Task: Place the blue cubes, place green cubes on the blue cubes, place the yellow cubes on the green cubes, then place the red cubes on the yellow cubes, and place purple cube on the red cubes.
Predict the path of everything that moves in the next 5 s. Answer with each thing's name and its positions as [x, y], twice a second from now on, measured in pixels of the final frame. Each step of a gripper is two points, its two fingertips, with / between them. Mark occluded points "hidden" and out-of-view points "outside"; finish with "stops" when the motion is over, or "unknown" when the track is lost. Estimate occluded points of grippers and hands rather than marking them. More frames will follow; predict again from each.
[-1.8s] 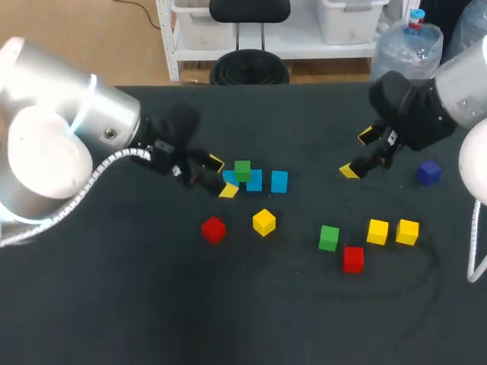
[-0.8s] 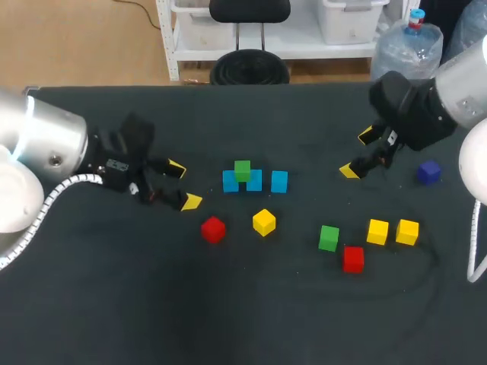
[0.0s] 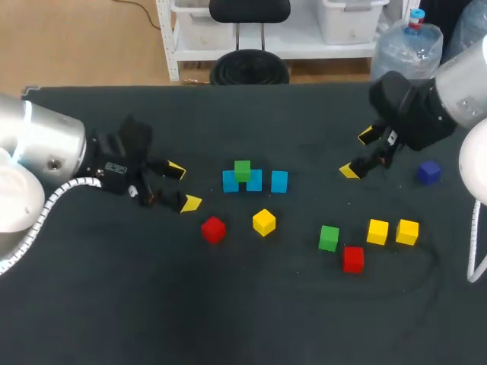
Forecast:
green cube: [329, 238] [329, 238] [329, 238] [329, 238] [329, 238] [328, 239] [325, 226] [319, 203] [312, 179] [296, 160] [280, 156]
robot's right gripper: [346, 172]/[363, 142] [335, 185]/[352, 155] [334, 223]/[347, 190] [337, 256]/[343, 218] [338, 254]/[342, 220] [334, 253]/[336, 228] [333, 246]/[334, 234] [332, 228]/[332, 215] [319, 187]/[320, 174] [302, 168]/[303, 156] [284, 164]/[284, 152]

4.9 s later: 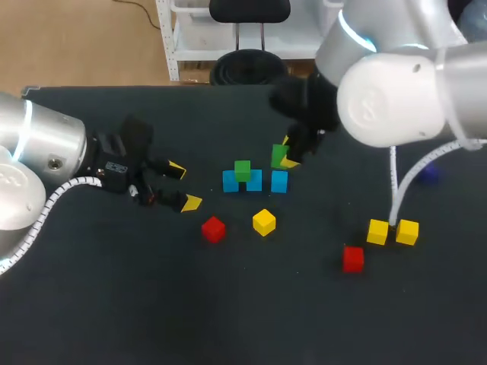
green cube: [280, 157] [278, 153] [278, 152] [275, 159] [274, 166] [269, 168] stops
robot's right gripper: [286, 164]/[287, 152] [283, 160]/[284, 149] [284, 160]/[284, 149] [280, 166]/[280, 155] [280, 173]/[280, 163] [274, 174]/[274, 164] stops

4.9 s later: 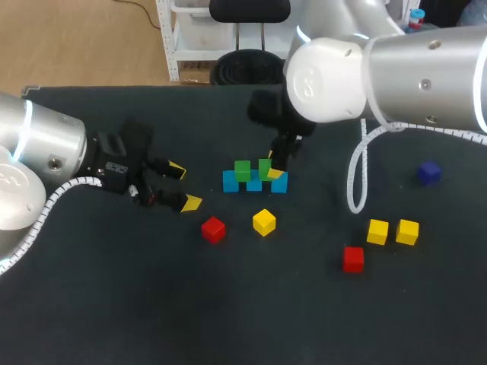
robot's right gripper: [273, 176]/[272, 166] [272, 176]/[272, 167] [272, 176]/[272, 166] [273, 175]/[273, 165] [273, 176]/[274, 164] [273, 181]/[274, 156] [278, 172]/[280, 143] [304, 181]/[307, 152] [335, 202]/[337, 171] [368, 227]/[372, 195] [396, 243]/[400, 207]

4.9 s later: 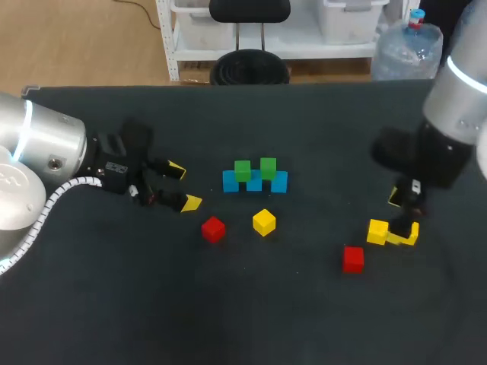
yellow cube: [377, 232] [377, 232] [377, 232] [377, 232] [377, 232] [378, 233] [374, 226] [355, 200] [324, 174] [293, 156] [270, 148]
robot's right gripper: [391, 240]/[395, 205] [411, 251]/[414, 215] [401, 251]/[399, 215] [393, 250]/[390, 220] [387, 249]/[384, 222] [382, 243]/[380, 229] [379, 234]/[378, 222] [363, 202]/[361, 190] [324, 174]/[323, 162] [296, 162]/[295, 150] [272, 151]/[271, 139]

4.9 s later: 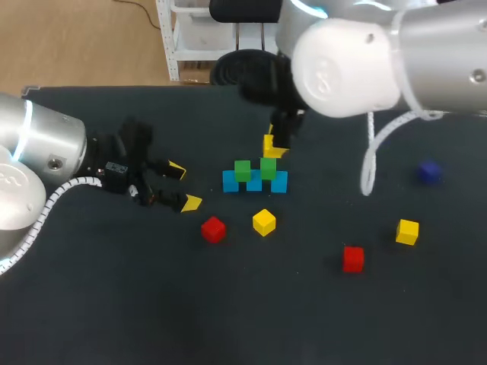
yellow cube: [272, 147] [258, 151] [258, 153] [257, 156] stops
robot's right gripper: [277, 153]/[275, 140] [261, 155]/[259, 144] [261, 157]/[259, 146] [260, 162]/[259, 151] stops

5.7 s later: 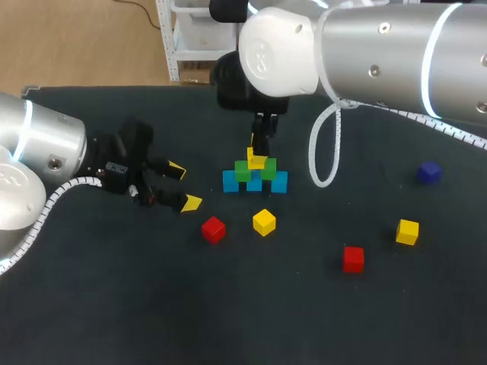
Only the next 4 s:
robot's right gripper: [258, 162]/[257, 148] [270, 157]/[270, 128] [316, 178]/[318, 149] [368, 206]/[367, 174] [403, 226]/[400, 189] [419, 240]/[417, 202] [422, 246]/[418, 210] [421, 245]/[417, 218] [419, 240]/[417, 227]

